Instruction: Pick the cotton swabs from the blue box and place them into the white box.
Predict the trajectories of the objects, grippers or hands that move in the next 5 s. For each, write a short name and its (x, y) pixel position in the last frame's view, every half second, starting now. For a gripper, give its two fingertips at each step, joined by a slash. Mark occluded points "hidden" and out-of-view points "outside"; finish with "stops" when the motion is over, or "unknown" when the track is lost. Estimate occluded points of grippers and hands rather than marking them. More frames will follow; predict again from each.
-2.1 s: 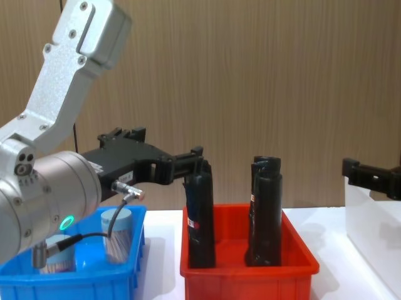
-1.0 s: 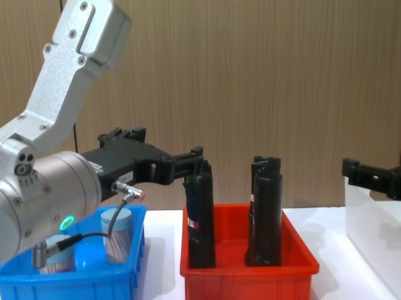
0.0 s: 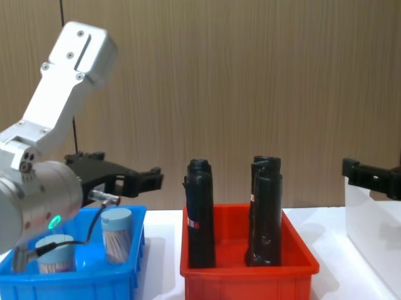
cotton swab jar with blue lid: (57, 261) (57, 261) (57, 261) (57, 261) (57, 261) (57, 261) (57, 261) (59, 257) (70, 230) (98, 182) (144, 142)
left gripper: (100, 159)/(159, 178) (68, 180)/(126, 190) (41, 198)/(98, 203) (37, 211)/(93, 216) (32, 224)/(87, 229) (31, 235)/(84, 239) (39, 240)/(81, 244) (49, 238)/(77, 240) (59, 209)/(87, 213) (90, 156)/(115, 161) (139, 115)/(159, 120)

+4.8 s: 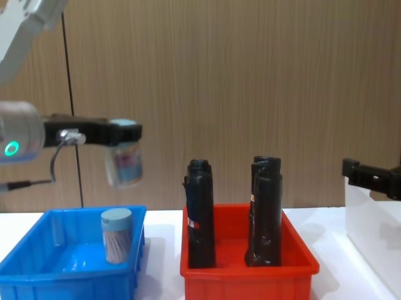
cotton swab jar with blue lid: (123, 154) (176, 125) (232, 109) (279, 100) (294, 95) (297, 94) (300, 93) (300, 93) (301, 92) stops
left gripper: (116, 127)/(138, 133) (174, 97)/(190, 101) (232, 78)/(246, 81) (279, 66)/(293, 66) (294, 60)/(308, 60) (297, 59)/(311, 59) (300, 58)/(314, 58) stops
right gripper: (346, 168)/(400, 157) (346, 168)/(400, 157) (346, 168)/(400, 157) (346, 168)/(400, 157) (341, 169)/(399, 156) (327, 155)/(382, 139) (312, 142)/(365, 121) (299, 138)/(350, 116) (288, 136)/(336, 113) (286, 130)/(326, 110) (288, 125)/(312, 113)

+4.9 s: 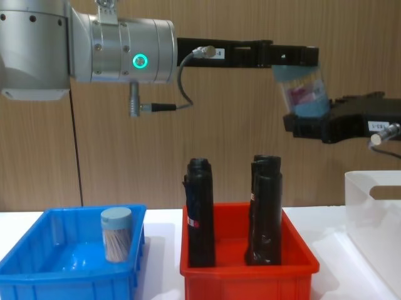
cotton swab jar with blue lid: (303, 91) (307, 95) (312, 100) (316, 104) (364, 128) (386, 146) (399, 178) hidden hidden hidden hidden
left gripper: (301, 57)/(315, 56) (297, 57)/(317, 56) (294, 58)/(319, 57) (290, 58)/(321, 57) (290, 58)/(321, 57) (290, 58)/(321, 57) (290, 58)/(321, 57) (290, 58)/(321, 57) (290, 58)/(321, 57) (275, 68)/(310, 70) (251, 85)/(291, 92)
right gripper: (288, 124)/(311, 112) (292, 128)/(315, 117) (296, 132)/(319, 121) (300, 137)/(323, 126) (347, 156)/(372, 145) outside outside outside outside outside outside

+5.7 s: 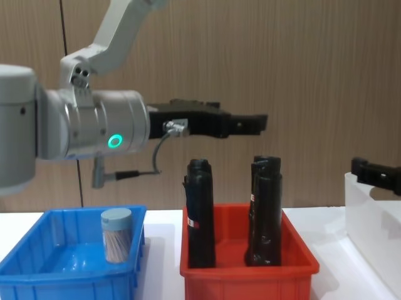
left gripper: (217, 109)/(264, 123) (192, 118)/(243, 134) (167, 126)/(221, 146) (142, 135)/(200, 157) stops
right gripper: (355, 167)/(400, 157) (352, 167)/(400, 157) (349, 168)/(400, 157) (346, 168)/(400, 157) (338, 170)/(393, 159) (321, 174)/(372, 162) (298, 179)/(342, 166) (275, 187)/(316, 172) (263, 190)/(301, 176) (261, 188)/(291, 176) (261, 184)/(281, 176)

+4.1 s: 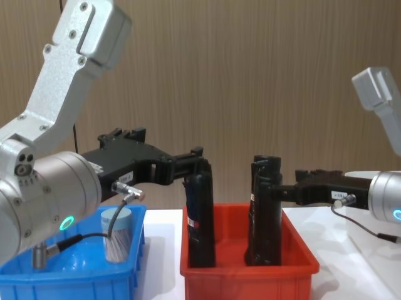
black garbage bag roll: (267, 221) (268, 221) (268, 220) (270, 217) (274, 197) (293, 152) (341, 131) (388, 109) (400, 152) hidden hidden
right gripper: (261, 191)/(299, 177) (261, 187)/(289, 176) (261, 183)/(280, 176) (262, 177)/(276, 172) (266, 154)/(280, 149) (285, 109)/(300, 103) (332, 86)/(346, 81) (380, 64)/(392, 59) outside outside outside

